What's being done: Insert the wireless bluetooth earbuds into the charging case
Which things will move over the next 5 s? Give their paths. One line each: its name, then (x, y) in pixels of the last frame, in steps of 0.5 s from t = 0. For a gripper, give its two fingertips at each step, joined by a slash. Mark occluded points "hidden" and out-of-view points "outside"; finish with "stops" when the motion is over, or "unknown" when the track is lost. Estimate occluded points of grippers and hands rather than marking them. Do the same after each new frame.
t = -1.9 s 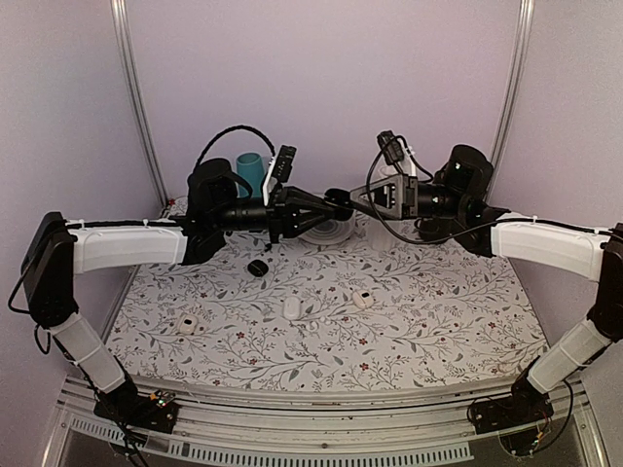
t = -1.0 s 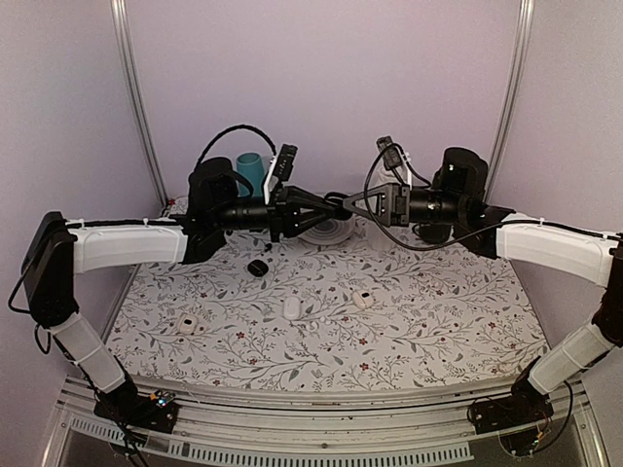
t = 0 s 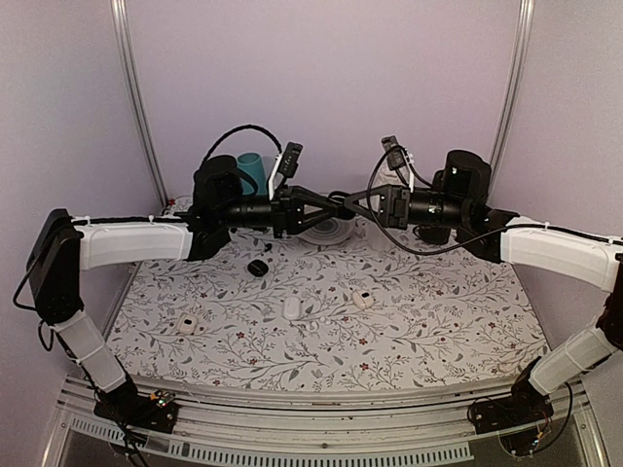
black earbud charging case: (341, 205) (343, 202) (344, 202) (346, 207) (358, 208) (378, 215) (392, 231) (397, 248) (399, 262) stops
robot's left gripper: (335, 206)/(335, 209) (337, 204)/(337, 207) (338, 204)/(338, 206) (332, 196)/(335, 202) (325, 202)/(335, 210) (296, 195)/(312, 201) (284, 196)/(301, 202) (282, 198)/(297, 203) (285, 202)/(299, 208) (291, 205)/(304, 210) (293, 207)/(307, 211)
robot's right gripper: (344, 204)/(346, 203) (346, 201)/(347, 200) (348, 201)/(349, 199) (351, 204)/(353, 203) (363, 203)/(366, 203) (381, 208)/(385, 210) (395, 231)/(400, 235) (405, 251)/(411, 255) (401, 255)/(406, 259) (400, 258)/(412, 266) (401, 253)/(418, 262)

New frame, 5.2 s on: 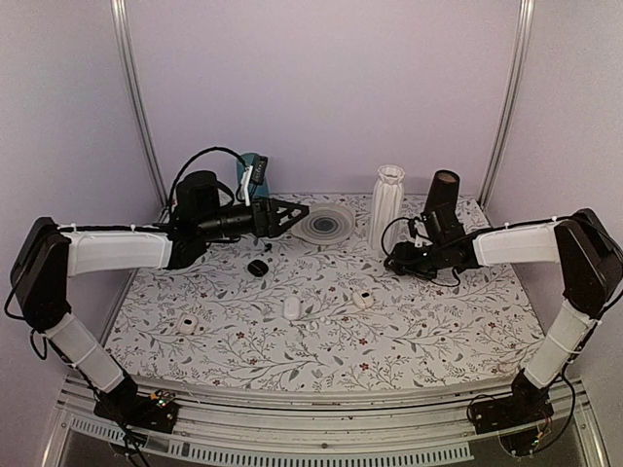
cream earbud charging case: (363, 299) (363, 299) (363, 299) hidden hidden (357, 296) (359, 300) (360, 303) hidden (351, 312) (351, 312)
robot's right gripper: (385, 264)/(404, 269) (365, 280)/(386, 282) (352, 296)/(376, 298) (339, 311)/(364, 312) (348, 292)/(373, 293) (338, 285)/(363, 283) (327, 285)/(349, 281) (336, 296)/(358, 293) (344, 311)/(367, 309) (346, 300)/(369, 298) (335, 302)/(356, 298)

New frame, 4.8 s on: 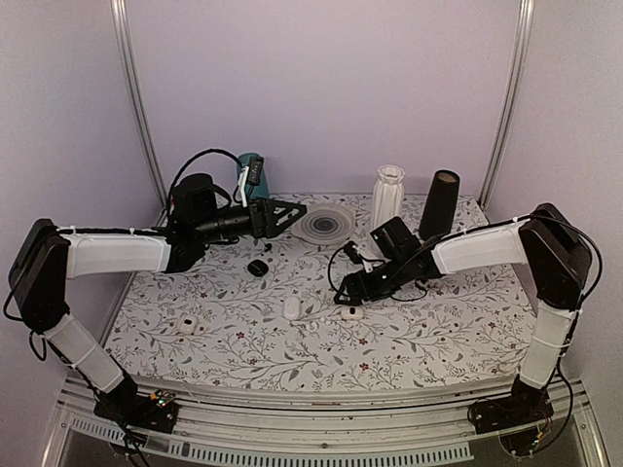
cream earbud charging case: (351, 312) (351, 312) hidden hidden hidden hidden (346, 270) (348, 247) (349, 246) (349, 245) (346, 239)
robot's left gripper: (292, 207)/(304, 210) (292, 207)/(304, 210) (292, 208)/(305, 211) (292, 208)/(305, 211) (290, 211)/(305, 213) (289, 215)/(305, 215) (297, 227)/(310, 226) (322, 239)/(330, 238) (335, 244)/(341, 244) (343, 246)/(347, 246) (345, 247)/(347, 247)
robot's right gripper: (336, 300)/(357, 296) (340, 315)/(358, 311) (340, 321)/(360, 314) (340, 319)/(360, 310) (344, 324)/(362, 315) (347, 317)/(361, 310) (344, 280)/(359, 272) (344, 259)/(359, 250) (344, 258)/(359, 249) (343, 258)/(358, 248) (338, 261)/(364, 246)

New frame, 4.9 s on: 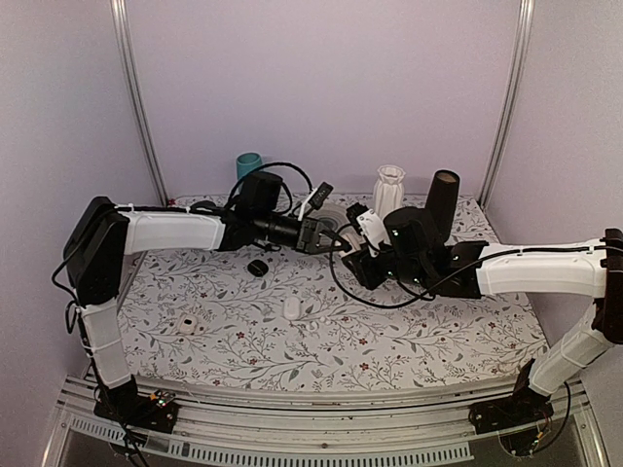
cream earbud charging case: (349, 245) (338, 221) (331, 205) (328, 198) (328, 198) (327, 201) (323, 196) stops
robot's left gripper: (344, 247)/(347, 247) (335, 232)/(336, 234) (326, 199)/(325, 203) (324, 197)/(323, 201) (324, 197)/(323, 201) (321, 196)/(321, 200) (317, 194)/(315, 199) (316, 191)/(315, 194) (314, 195)/(312, 199) stops
robot's right gripper: (343, 260)/(360, 249) (348, 227)/(378, 216) (343, 209)/(361, 201) (343, 199)/(359, 191) (340, 201)/(356, 191) (342, 190)/(356, 182) (344, 187)/(361, 183) (331, 201)/(346, 190) (334, 185)/(350, 180) (334, 186)/(347, 183) (334, 188)/(337, 188)

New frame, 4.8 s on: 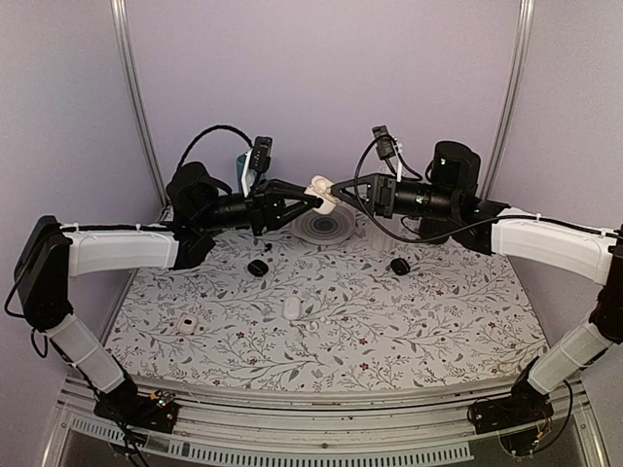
cream earbud charging case: (321, 196) (321, 195) (323, 196) (326, 199) (329, 199) (325, 203) (325, 201) (323, 203) (321, 205) (315, 218) (310, 232)
robot's left gripper: (316, 197)/(316, 201) (316, 195)/(315, 199) (318, 197)/(316, 207) (317, 209)/(317, 221) (317, 211)/(316, 223) (320, 211)/(319, 222) (321, 210)/(321, 217) (321, 205)/(322, 212) (319, 209)/(319, 214) (310, 220)/(311, 226) (308, 239)/(310, 245)
robot's right gripper: (333, 189)/(339, 188) (332, 190)/(333, 190) (334, 193)/(334, 193) (340, 184)/(341, 183) (337, 191)/(338, 189) (334, 195)/(335, 194) (332, 195)/(333, 193) (331, 192)/(333, 190) (330, 195)/(331, 194) (332, 211)/(340, 202) (361, 228)/(377, 225)

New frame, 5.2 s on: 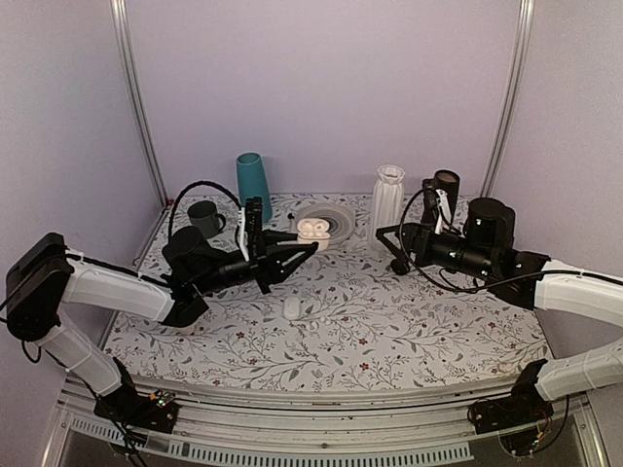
cream earbud charging case: (313, 233) (320, 230) (324, 225) (320, 220) (316, 218) (317, 216) (318, 215) stops
robot's left gripper: (312, 241)/(314, 248) (315, 257)/(317, 264) (325, 230)/(328, 238) (316, 227)/(318, 234) (313, 224)/(316, 231) (312, 222)/(315, 229) (316, 219)/(318, 226) stops
robot's right gripper: (378, 232)/(397, 232) (420, 261)/(437, 272) (425, 275)/(440, 286) (423, 276)/(437, 288) (421, 268)/(434, 280) (422, 260)/(436, 270) (423, 266)/(437, 277) (423, 270)/(435, 279) (421, 266)/(432, 273) (421, 270)/(432, 275) (411, 276)/(422, 282)

